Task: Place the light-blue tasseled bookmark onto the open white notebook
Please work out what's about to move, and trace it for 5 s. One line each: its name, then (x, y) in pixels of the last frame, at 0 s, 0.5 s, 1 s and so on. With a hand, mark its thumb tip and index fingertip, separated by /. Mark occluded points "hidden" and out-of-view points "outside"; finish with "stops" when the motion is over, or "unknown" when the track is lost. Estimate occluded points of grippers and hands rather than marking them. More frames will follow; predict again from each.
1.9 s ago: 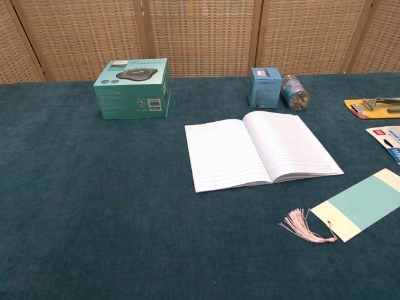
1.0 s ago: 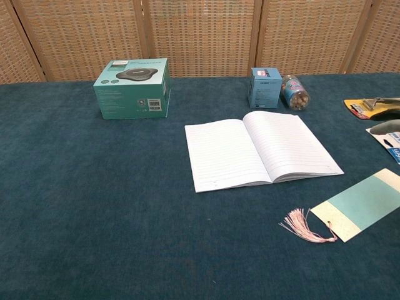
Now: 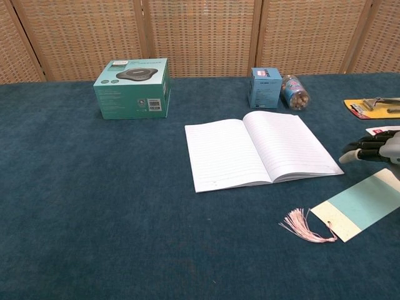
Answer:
light-blue tasseled bookmark: (365, 202) (365, 202) (366, 202) (385, 210) (393, 218) (396, 222) stops
five-fingered robot hand: (391, 167)/(340, 161) (393, 177)/(345, 171) (399, 184)/(358, 177) (399, 194)/(383, 183) outside (399, 203)/(383, 175) (399, 213)/(380, 187) (399, 225)/(375, 198) (399, 230)/(371, 200) (399, 233)/(368, 200) (399, 235)/(366, 202)

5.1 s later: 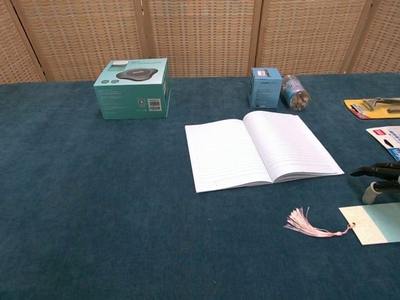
light-blue tasseled bookmark: (396, 222) (396, 220) (395, 209) (398, 166) (369, 81) (251, 75) (226, 87) (223, 110) (215, 135) (213, 140) (213, 140)
five-fingered robot hand: (399, 235)/(366, 202) (399, 234)/(367, 202) (399, 224)/(366, 192) (399, 178)/(372, 148) (384, 106)/(333, 71) (271, 88)/(218, 74) (246, 96)/(198, 104) (242, 120)/(199, 134) (241, 117)/(189, 136) (227, 92)/(175, 96) (206, 94)/(167, 96)

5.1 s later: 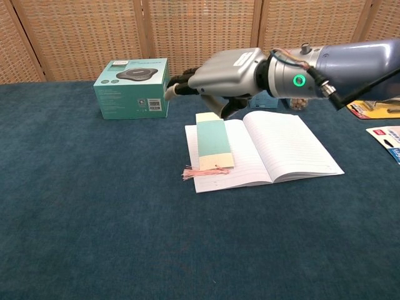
light-blue tasseled bookmark: (213, 140) (213, 140) (213, 140) (216, 140) (227, 142) (248, 144) (243, 150) (239, 153) stops
five-fingered robot hand: (202, 96)/(166, 98) (206, 128)/(176, 130) (218, 139)/(190, 142) (237, 148)/(208, 150) (260, 152)/(228, 155) (279, 154)/(249, 157) (273, 161)/(244, 164) (258, 159)/(228, 159) (241, 138)/(211, 140) (243, 129)/(212, 128) (235, 137)/(205, 136)

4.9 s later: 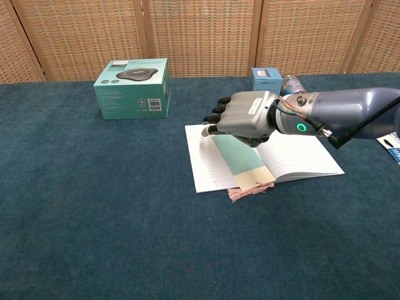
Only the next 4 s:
five-fingered robot hand: (233, 136)/(203, 135) (242, 142)/(212, 141) (248, 144)/(217, 139) (247, 147)/(219, 141) (241, 146)/(214, 140) (243, 142)/(215, 138) (245, 139)/(215, 135) (266, 131)/(231, 119) (326, 97)/(281, 51)

